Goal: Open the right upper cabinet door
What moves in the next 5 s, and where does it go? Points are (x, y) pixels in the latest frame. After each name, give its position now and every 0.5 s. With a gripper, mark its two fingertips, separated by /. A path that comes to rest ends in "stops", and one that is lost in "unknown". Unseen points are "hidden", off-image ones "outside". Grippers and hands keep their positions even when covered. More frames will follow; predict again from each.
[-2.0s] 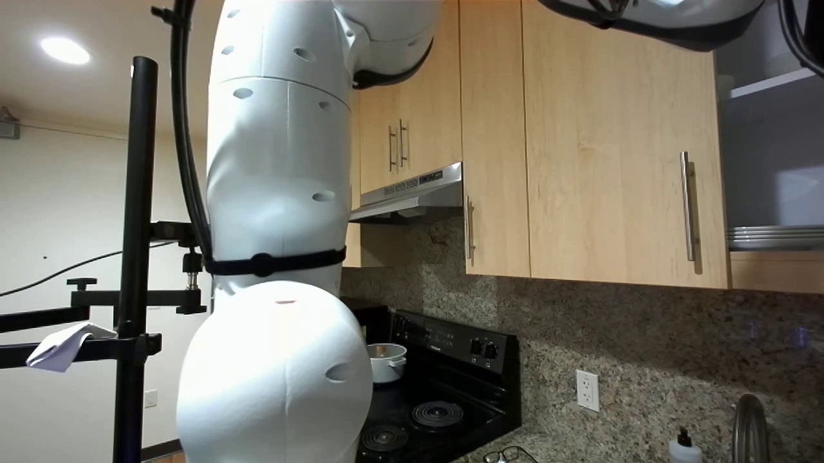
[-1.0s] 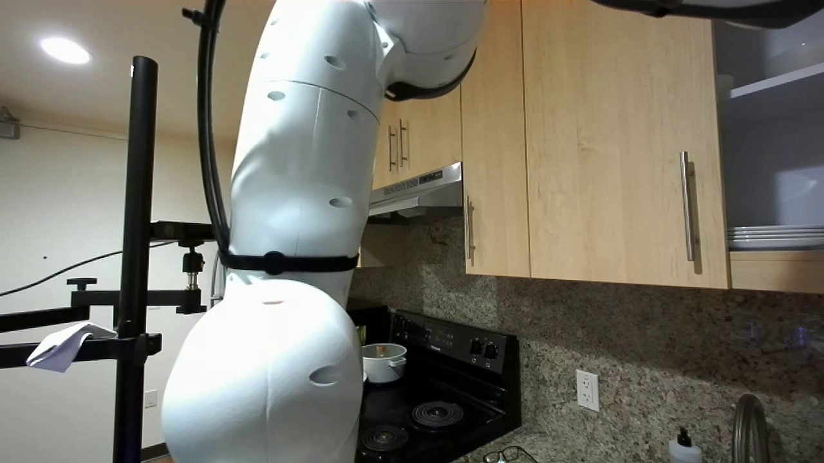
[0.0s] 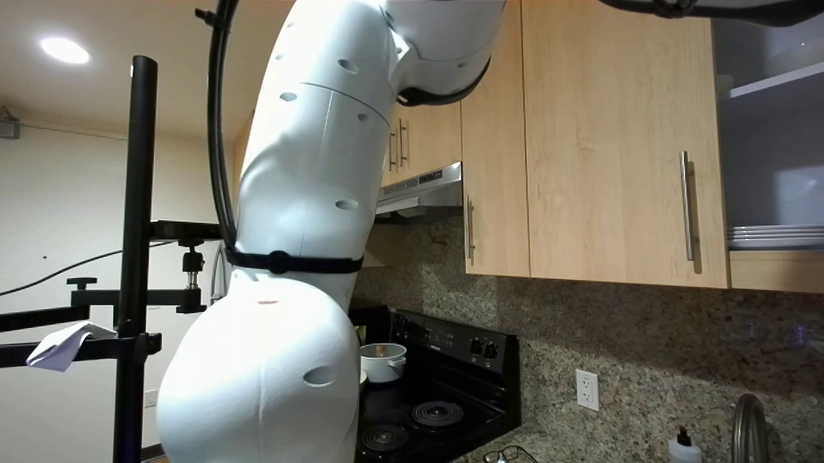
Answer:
gripper: outside outside outside outside outside outside/(798, 159) outside/(796, 167) outside/(765, 188) (721, 210)/(663, 225) (705, 230)/(647, 244) (739, 241)/(670, 254)

